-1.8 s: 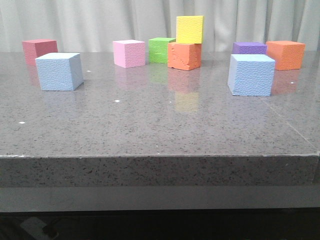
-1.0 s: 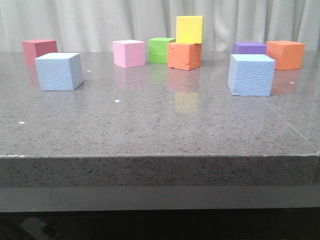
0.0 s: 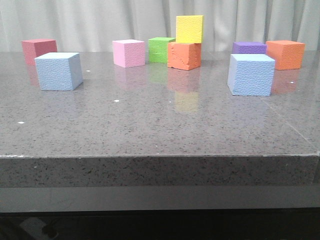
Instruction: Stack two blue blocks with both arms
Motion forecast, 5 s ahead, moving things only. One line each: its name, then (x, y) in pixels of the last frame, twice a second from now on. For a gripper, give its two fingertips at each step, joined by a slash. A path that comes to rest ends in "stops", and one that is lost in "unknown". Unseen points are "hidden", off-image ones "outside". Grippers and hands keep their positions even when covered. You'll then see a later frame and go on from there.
light blue foam block: (251, 74) (251, 74) (251, 74) (251, 74) (251, 74) (251, 74) (251, 74) (251, 74) (233, 71) (188, 69) (174, 79)
robot's right gripper: outside outside outside outside outside outside (256, 16)/(296, 19) (229, 50)/(263, 52) (225, 74)/(254, 75) (164, 64)/(194, 64) (156, 73)/(190, 73)

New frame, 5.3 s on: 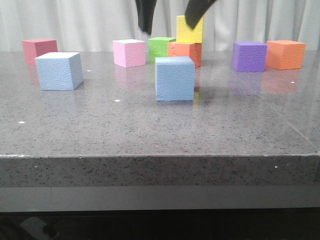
light blue foam block: (59, 71) (59, 71) (59, 71) (59, 71) (59, 71) (59, 71) (59, 71) (61, 68) (68, 54) (89, 44) (130, 39)
robot's left gripper: outside outside outside outside outside outside (26, 11)/(57, 16) (42, 63)/(73, 66) (46, 70)/(69, 72) (105, 24)/(120, 27) (164, 18)/(168, 29)
robot's right gripper: (148, 20)/(185, 21) outside outside outside stops

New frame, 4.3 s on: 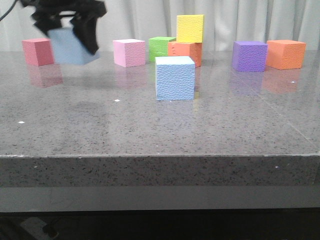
light blue foam block: (73, 46) (114, 41) (155, 36) (173, 37) (174, 42) stops
robot's left gripper: (68, 45)/(88, 48) (150, 13)/(157, 22) (168, 26)/(172, 37) (169, 35)/(171, 45) (170, 37)/(174, 51) (167, 0)/(172, 14) outside outside outside outside outside

